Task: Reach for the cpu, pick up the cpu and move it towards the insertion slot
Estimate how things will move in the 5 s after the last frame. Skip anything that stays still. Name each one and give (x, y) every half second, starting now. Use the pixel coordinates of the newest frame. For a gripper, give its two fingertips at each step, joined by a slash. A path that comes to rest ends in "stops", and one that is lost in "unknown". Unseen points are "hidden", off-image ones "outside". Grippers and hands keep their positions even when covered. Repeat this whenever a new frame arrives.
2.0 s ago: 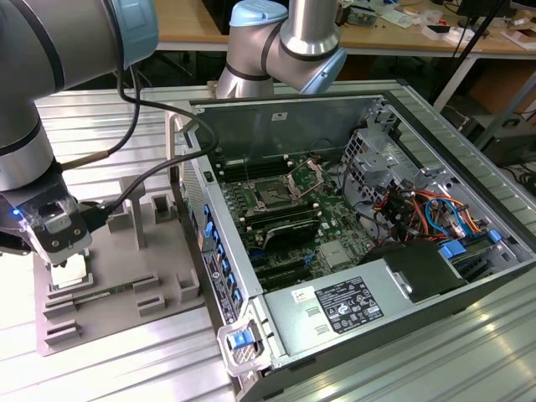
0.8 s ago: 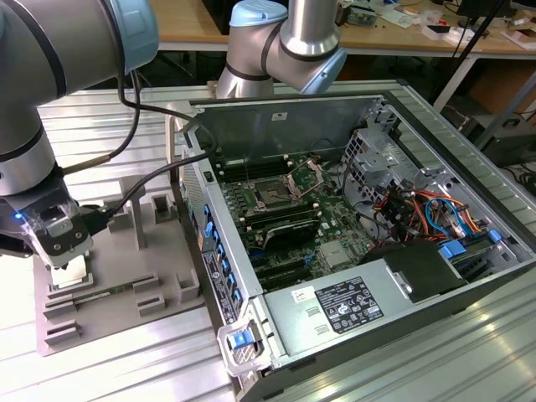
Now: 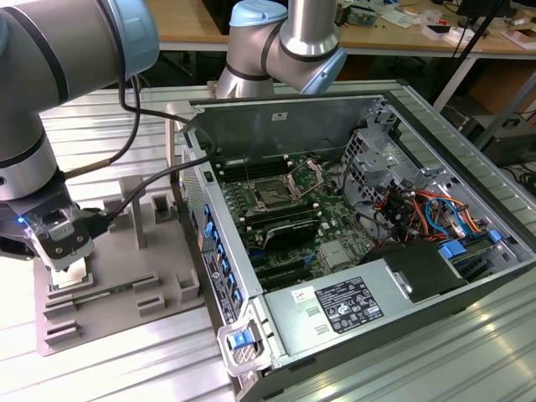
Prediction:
gripper: (66, 262)/(66, 262) (67, 263)/(66, 263) (67, 264)/(66, 264) (82, 261)/(51, 268) (87, 259)/(45, 268) (87, 259)/(45, 268) (87, 260)/(46, 269) (88, 261)/(47, 271) (89, 263)/(48, 273) stops

